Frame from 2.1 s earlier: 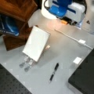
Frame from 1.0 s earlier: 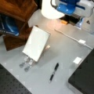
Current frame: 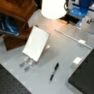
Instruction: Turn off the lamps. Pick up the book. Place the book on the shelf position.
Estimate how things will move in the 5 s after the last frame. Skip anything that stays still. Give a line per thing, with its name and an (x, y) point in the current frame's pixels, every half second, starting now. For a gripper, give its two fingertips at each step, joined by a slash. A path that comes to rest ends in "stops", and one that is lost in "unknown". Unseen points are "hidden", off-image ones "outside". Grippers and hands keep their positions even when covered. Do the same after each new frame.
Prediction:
gripper: (78, 17)/(90, 21) (83, 20)/outside (85, 22)/outside (85, 23)/outside (84, 26)/outside (85, 26)/outside (88, 28)/(92, 30) (90, 29)/(91, 29) (90, 28)/(91, 29) (87, 27)/outside (85, 26)/outside

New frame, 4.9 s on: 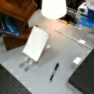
gripper: (85, 26)/outside (85, 26)/outside (85, 26)/outside (88, 27)/(92, 30) (90, 28)/(91, 28) (90, 29)/(90, 29) (89, 31)/(89, 31) (88, 35)/(88, 35) (86, 39)/(86, 39) (85, 40)/(85, 40) (85, 42)/(85, 42)

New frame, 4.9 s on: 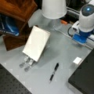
gripper: (85, 42)/(85, 42) (85, 42)/(85, 42) (86, 43)/(86, 43) (87, 43)/(87, 43) (88, 35)/(88, 35) (89, 32)/(89, 32) (90, 28)/(90, 28) (87, 26)/(92, 29) (83, 23)/outside (79, 19)/(91, 25) (70, 20)/(83, 26)

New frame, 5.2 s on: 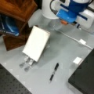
gripper: (65, 19)/(78, 27) (58, 19)/(71, 27) (52, 20)/(64, 29) (45, 27)/(56, 36) (42, 34)/(52, 42) (41, 36)/(50, 43) (41, 34)/(50, 41) (41, 33)/(50, 40) (41, 34)/(49, 41) (41, 35)/(48, 40) (42, 35)/(48, 40)

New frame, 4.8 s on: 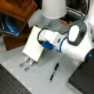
cream-colored book: (36, 43) (36, 43) (36, 43) (36, 43) (36, 41) (35, 35) (35, 30) (34, 24) (34, 19) (34, 12) (30, 6)
gripper: (41, 34)/(49, 40) (43, 36)/(46, 38) (44, 38)/(45, 38) (44, 38)/(45, 38) (43, 36)/(43, 36) (42, 31)/(43, 31) (44, 25)/(45, 25) (42, 19)/(43, 19) (43, 13)/(44, 13) (44, 6)/(45, 7) (40, 1)/(41, 1)

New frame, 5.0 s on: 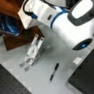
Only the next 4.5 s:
cream-colored book: (30, 6) (26, 4) (24, 3) (24, 3) (25, 4) (27, 5) stops
gripper: (40, 1)/(41, 1) outside outside outside outside outside outside outside outside/(54, 4) (44, 13)/(60, 20)

